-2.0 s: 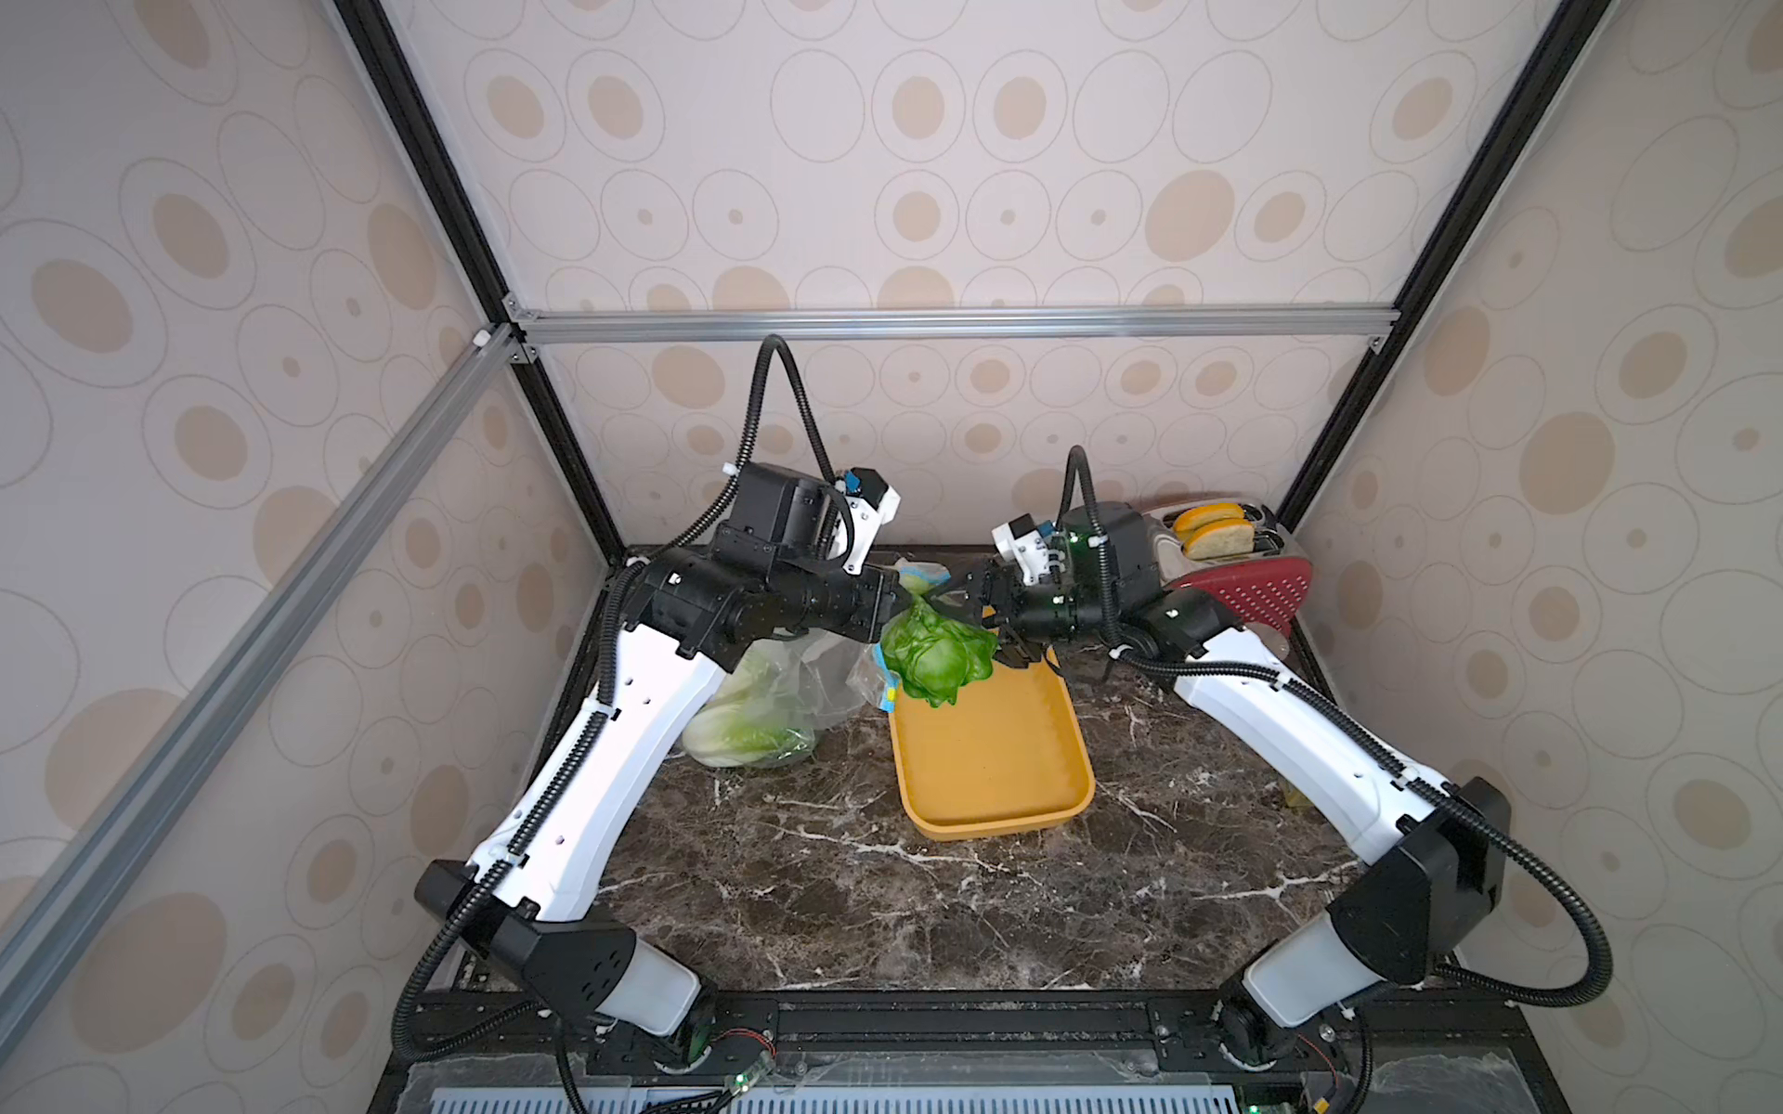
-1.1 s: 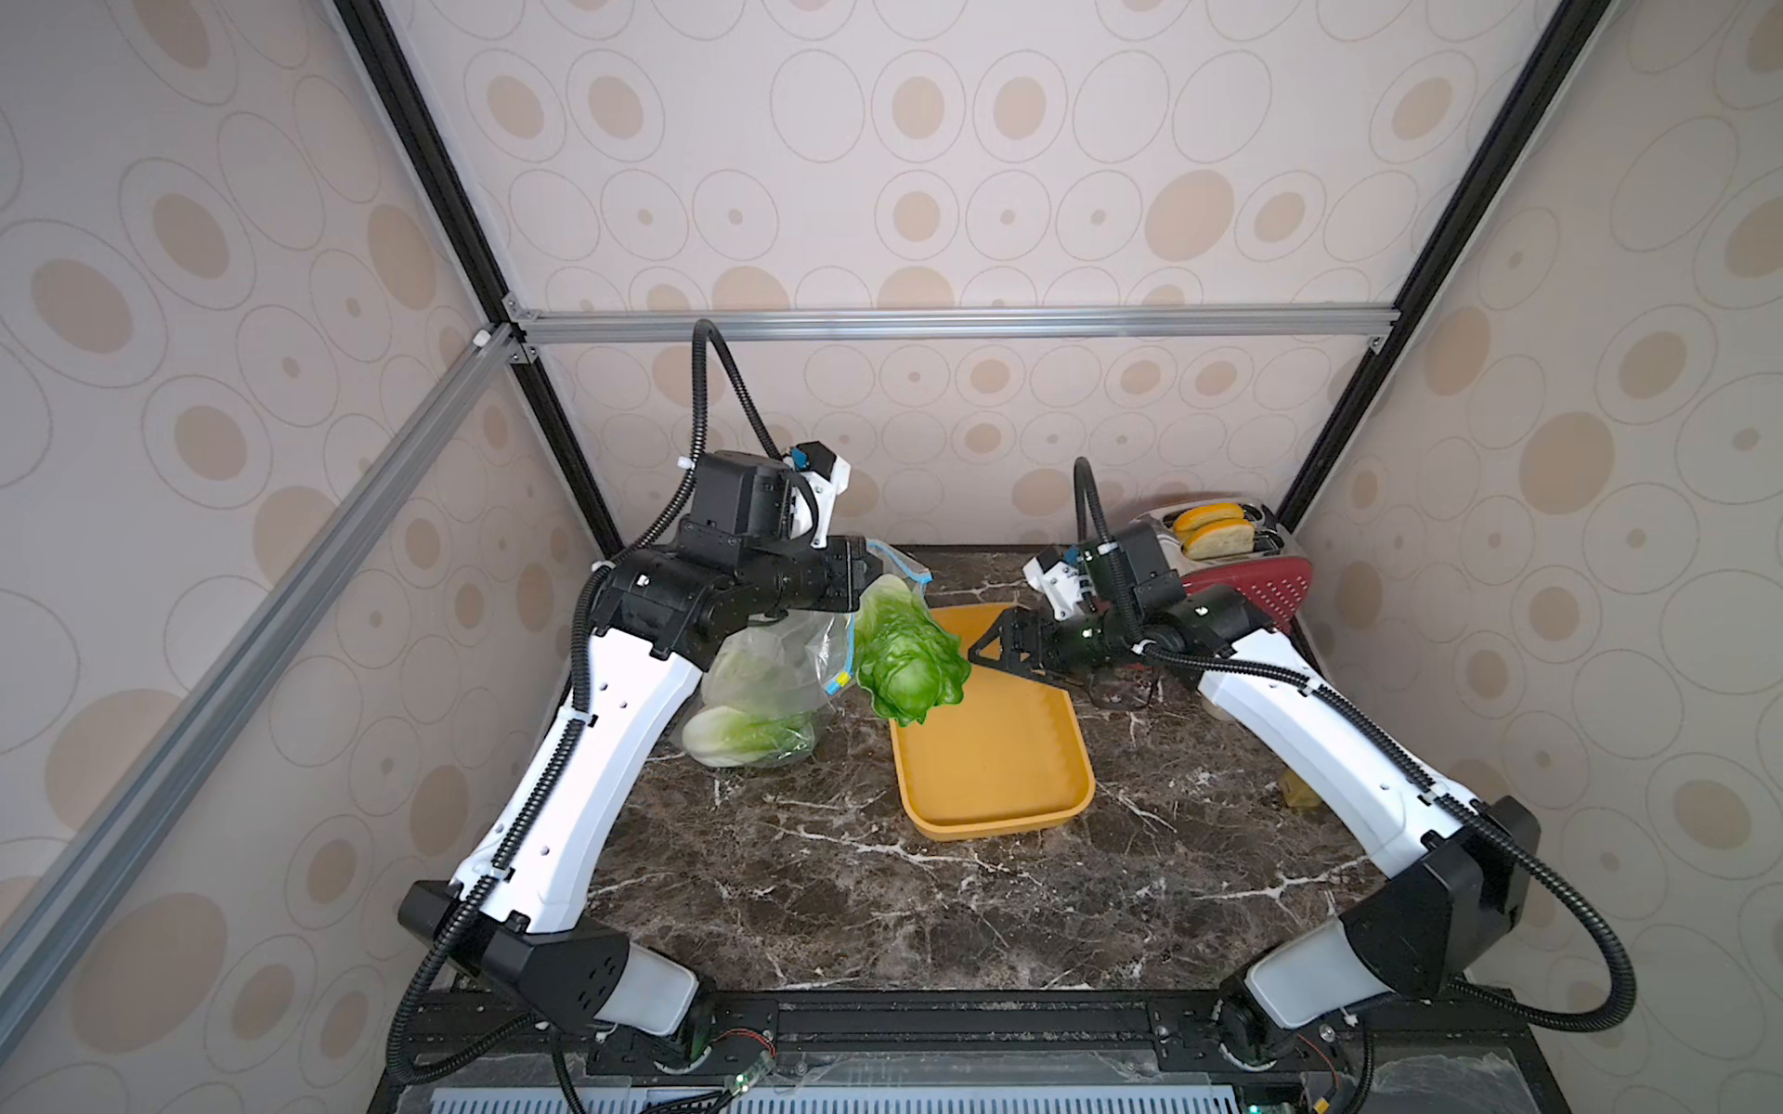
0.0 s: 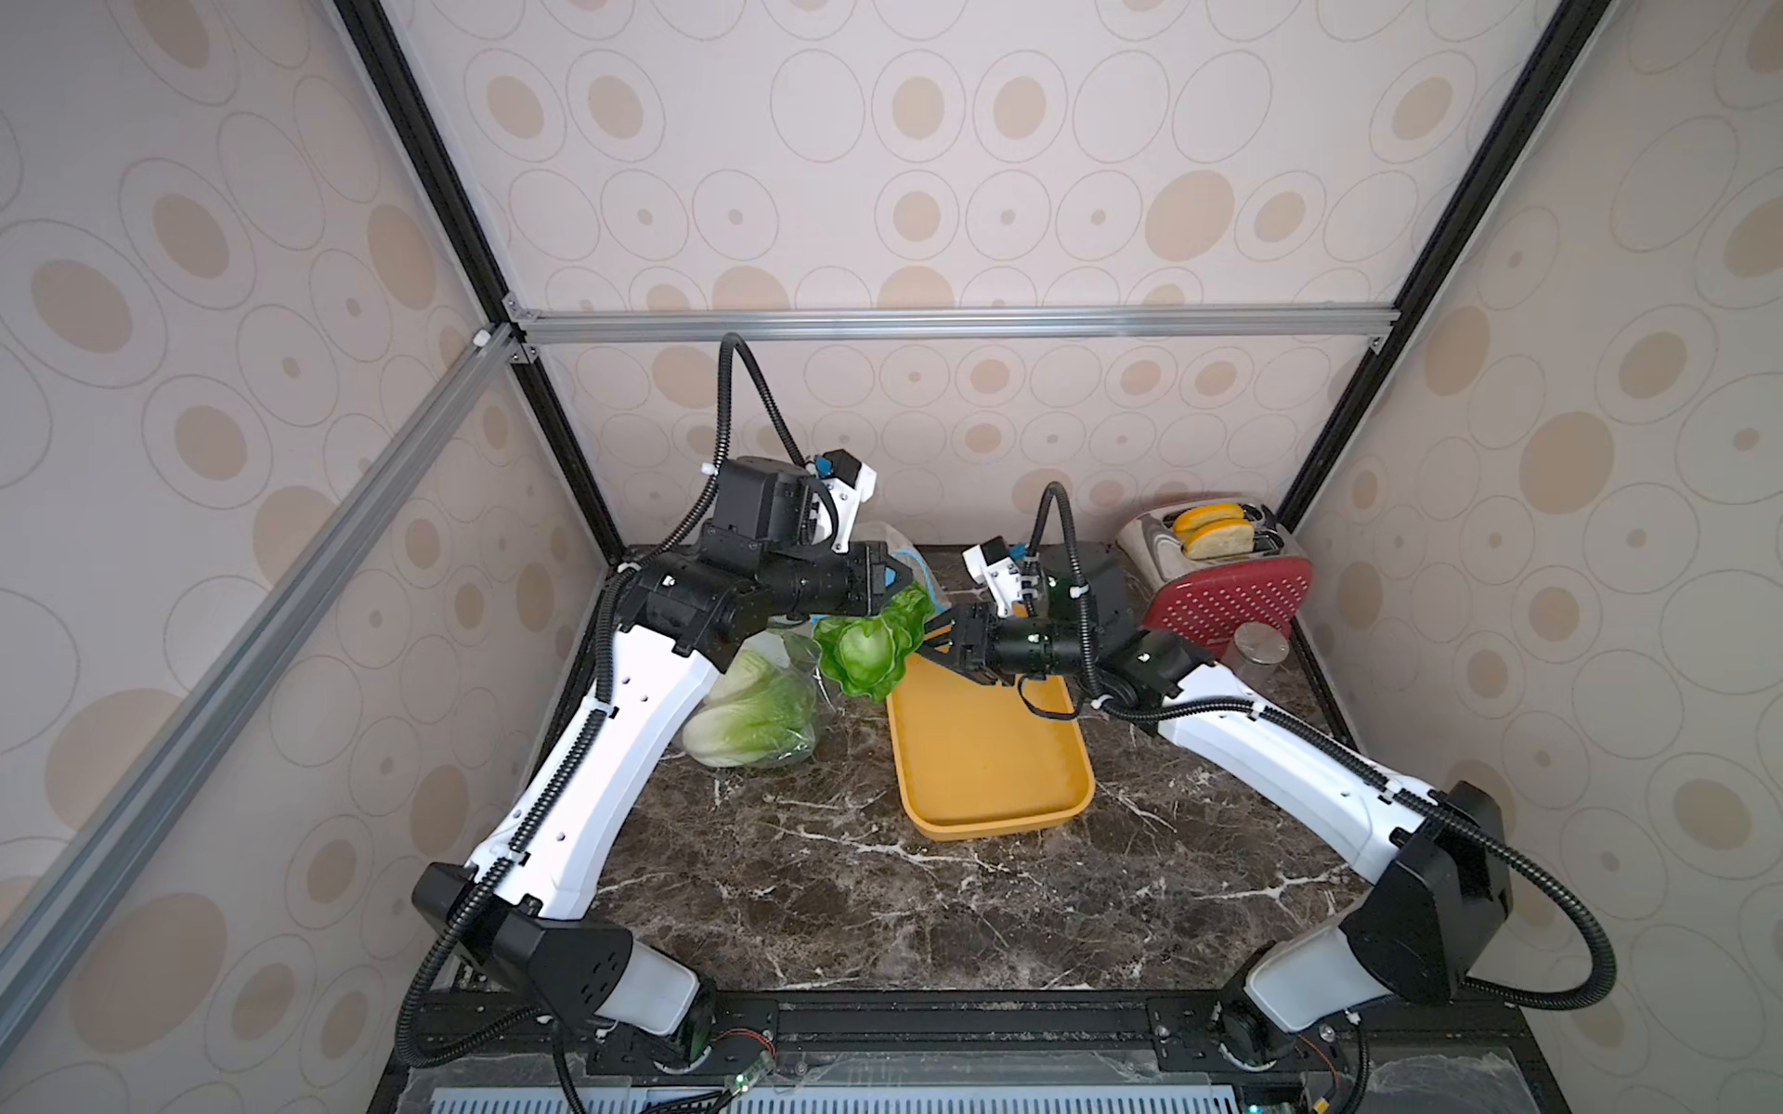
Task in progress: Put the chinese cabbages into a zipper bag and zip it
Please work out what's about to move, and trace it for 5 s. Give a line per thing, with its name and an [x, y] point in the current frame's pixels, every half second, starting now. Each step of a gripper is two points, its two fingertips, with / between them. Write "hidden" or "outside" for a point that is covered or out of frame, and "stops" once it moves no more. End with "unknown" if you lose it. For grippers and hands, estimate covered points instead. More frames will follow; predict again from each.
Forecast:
green chinese cabbage: [872, 643] [905, 663] [897, 657] [896, 658] [890, 658] [827, 691] [783, 735] [836, 752] [844, 749] [879, 668] [965, 628]
clear zipper bag with yellow slider: [878, 618] [883, 635] [878, 629] [881, 631] [900, 635] [854, 688] [783, 727] [816, 721] [825, 724] [851, 646] [936, 576]
robot's left gripper: [912, 578]/[913, 578] [915, 578]/[916, 578] [924, 560]/[925, 560] [899, 555]/[900, 555] [905, 554]/[906, 554] [820, 588]/[821, 588] [765, 638]/[766, 638] [789, 633]/[791, 633] [773, 619]/[823, 622] [670, 571]/[747, 587] [742, 601]/[803, 626]
robot's right gripper: [903, 638]/[917, 646] [907, 615]/[921, 624] [901, 617]/[906, 619] [925, 629]/[925, 629] [962, 631]/[962, 631] [889, 639]/[889, 639] [842, 719]/[842, 719] [878, 667]/[878, 667] [877, 638]/[877, 638] [876, 544]/[876, 544] [993, 464]/[993, 464]

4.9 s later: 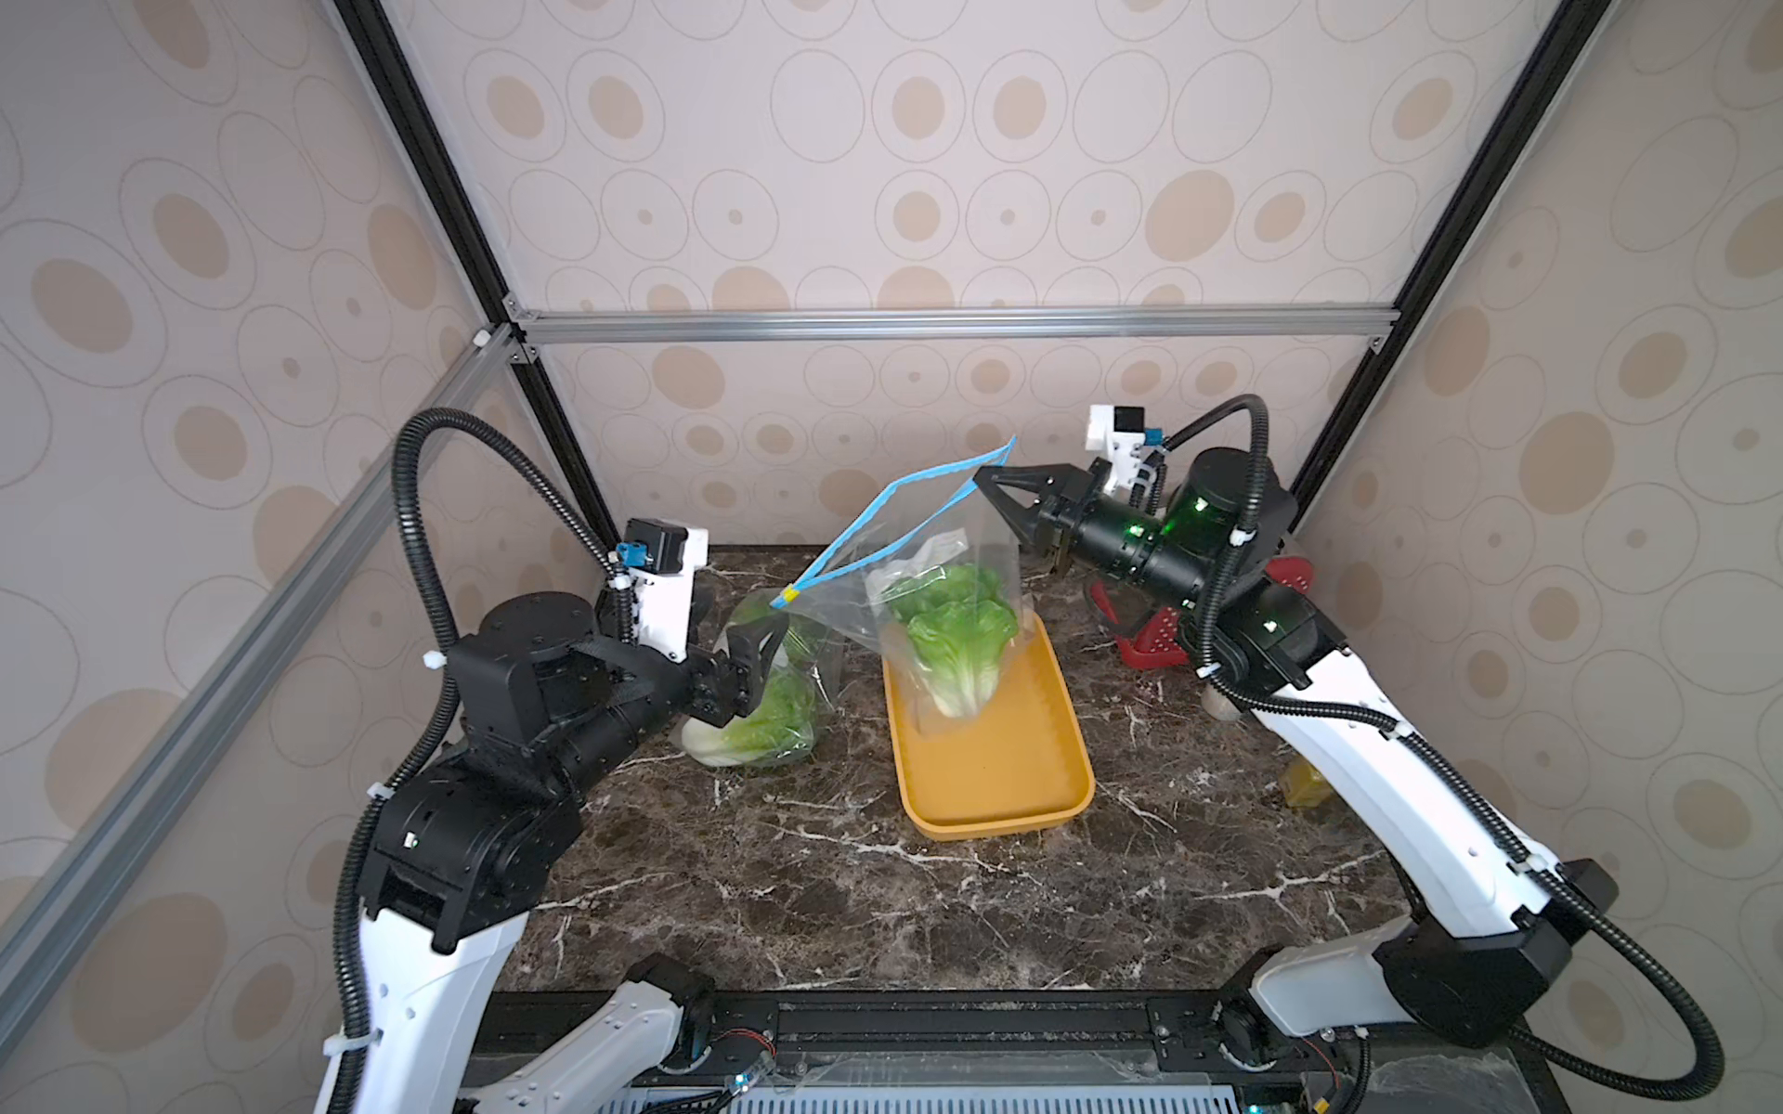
green chinese cabbage: [953, 632] [1011, 610] [978, 621] [1022, 622] [995, 613] [1028, 624] [984, 644] [845, 696] [871, 723] [889, 735] [812, 765]
clear zipper bag with yellow slider: [925, 579] [981, 565] [964, 574] [998, 572] [975, 565] [1003, 571] [974, 584] [867, 637] [877, 671] [888, 691] [821, 725]
robot's left gripper: [719, 594]/[786, 618] [844, 607]/[875, 627] [874, 581]/[891, 595] [867, 584]/[886, 599] [858, 588]/[884, 606] [890, 578]/[899, 587] [888, 576]/[889, 577] [840, 551]/[841, 552] [824, 632]/[825, 633] [822, 653]/[822, 654] [786, 658]/[787, 659]
robot's right gripper: [974, 474]/[974, 474] [1015, 463]/[1015, 463] [1019, 463]/[1019, 463] [1034, 456]/[1034, 456] [1035, 453]/[1035, 453] [1044, 449]/[1044, 449] [1051, 468]/[1051, 470] [996, 510]/[998, 525] [956, 570]/[964, 559] [879, 622]/[880, 586] [823, 636]/[820, 598]

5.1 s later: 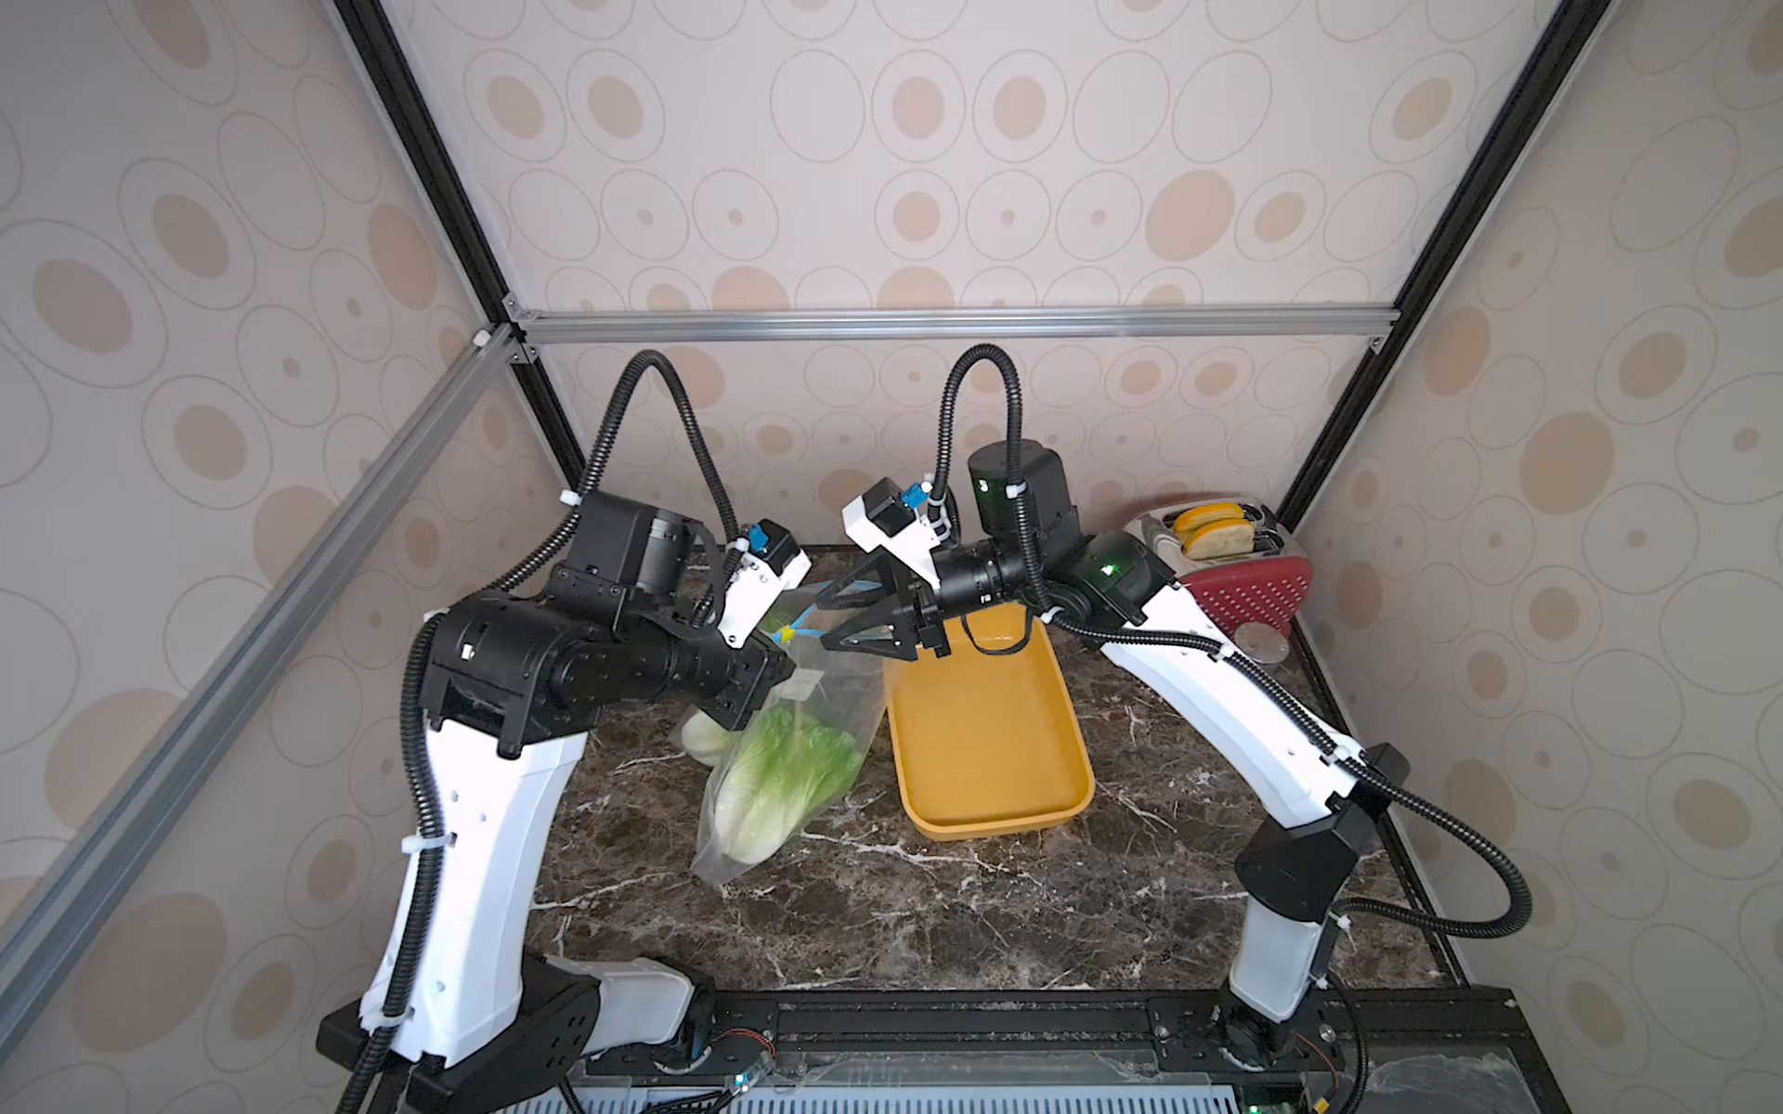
green chinese cabbage: [786, 774] [856, 788] [826, 786] [846, 791] [836, 788] [834, 780] [831, 770] [836, 755] [824, 737] [776, 702] [687, 666]
clear zipper bag with yellow slider: [797, 735] [846, 755] [832, 757] [861, 747] [858, 752] [862, 752] [858, 733] [846, 709] [833, 688] [791, 646] [692, 611]
robot's left gripper: [790, 668]/[791, 669] [810, 690]/[811, 691] [814, 692]/[815, 693] [813, 692]/[813, 692] [810, 691]/[811, 692] [815, 680]/[816, 680] [792, 654]/[793, 655] [766, 636]/[767, 636] [756, 622]/[758, 623] [736, 588]/[737, 588] [600, 512]/[602, 512]
robot's right gripper: [816, 640]/[812, 603] [809, 653]/[805, 624] [808, 666]/[804, 645] [804, 664]/[803, 661] [809, 667]/[808, 664] [833, 666]/[832, 663] [875, 664]/[875, 661] [953, 659]/[954, 656] [1001, 663]/[1002, 660] [1001, 640]/[1009, 624] [1001, 617]/[1019, 594]

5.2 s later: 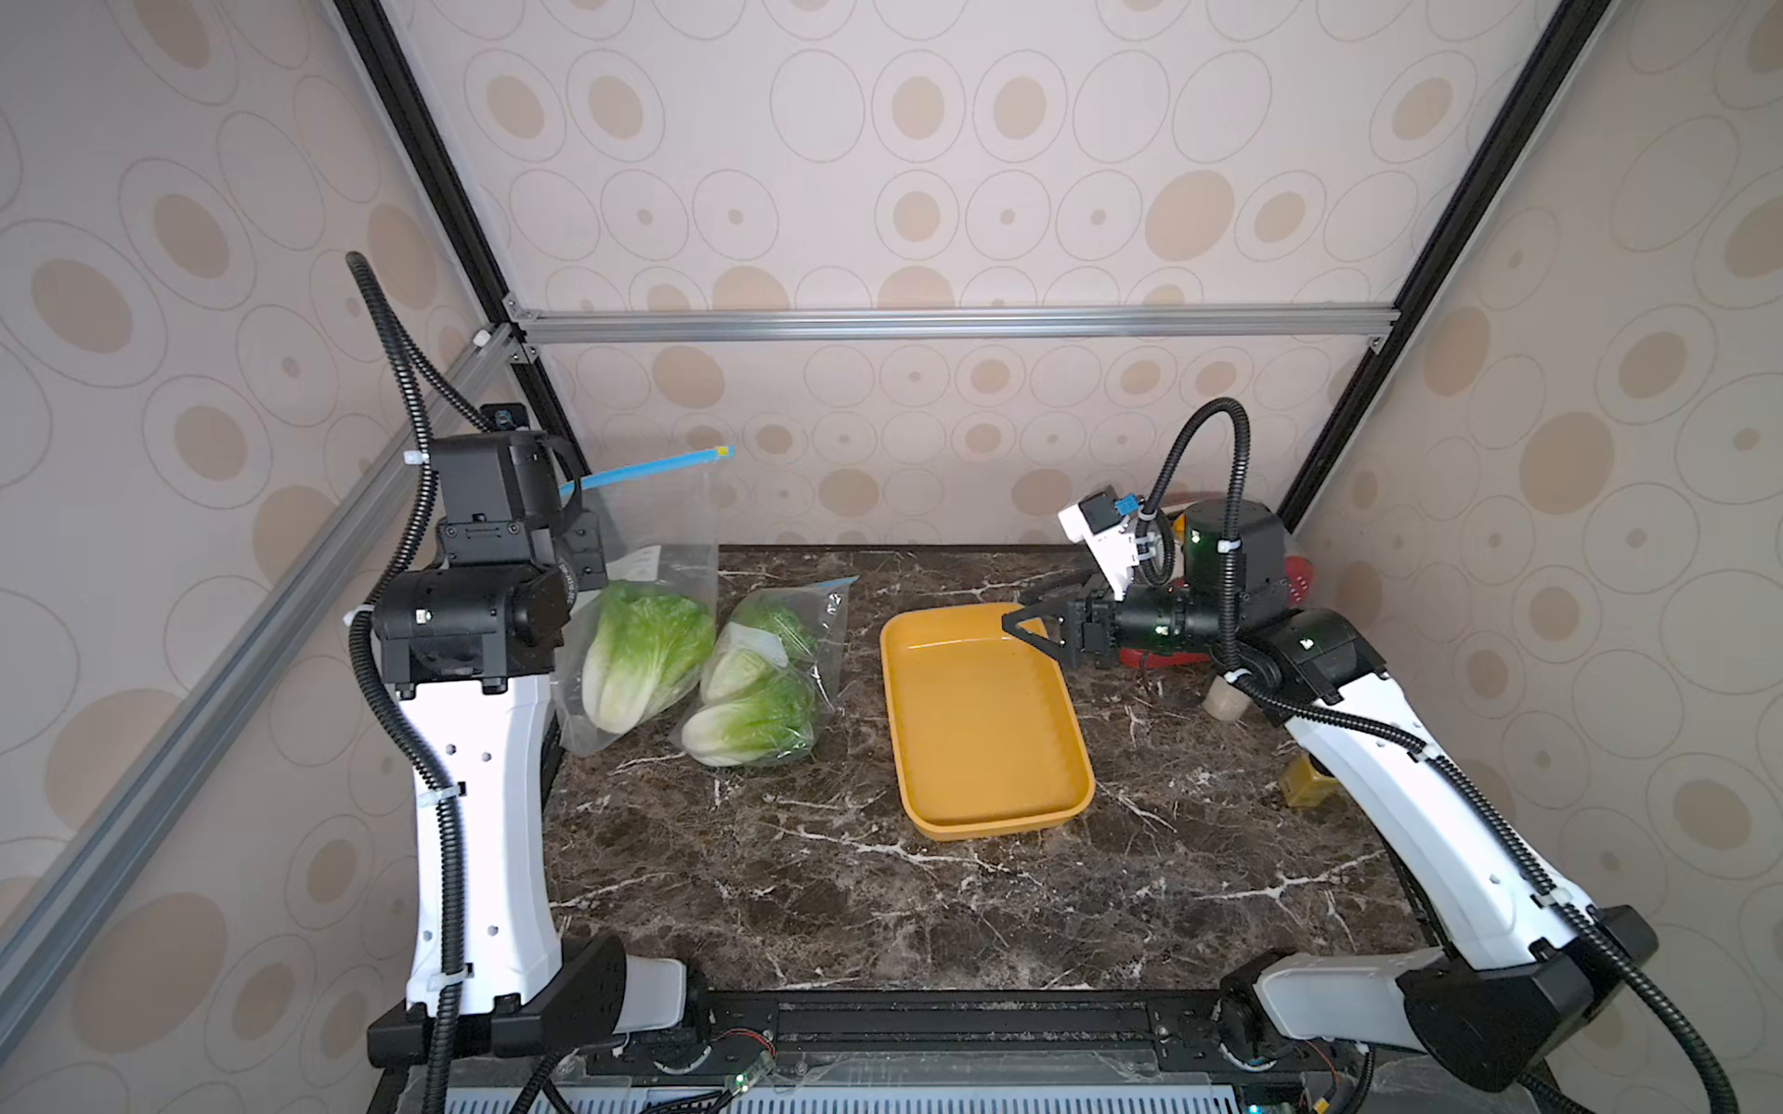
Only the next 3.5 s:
green chinese cabbage: [643, 652] [625, 779] [645, 769] [660, 783] [671, 811] [677, 828] stops
clear zipper bag with yellow slider: [641, 599] [633, 739] [678, 753] [711, 767] [735, 781] [752, 788] stops
robot's left gripper: [538, 535]/[540, 534] [667, 694]/[669, 694] [773, 765]/[774, 765] [866, 839]/[868, 840] [782, 724]/[865, 732] [597, 769]/[672, 739] [644, 717]/[714, 704] [659, 698]/[728, 690]
robot's right gripper: [1000, 623]/[1021, 599] [999, 633]/[1024, 612] [1031, 636]/[1069, 620] [1085, 640]/[1137, 633] [1160, 652]/[1241, 661] [1209, 739]/[1289, 755] [1163, 697]/[1234, 703] [1144, 701]/[1212, 701]

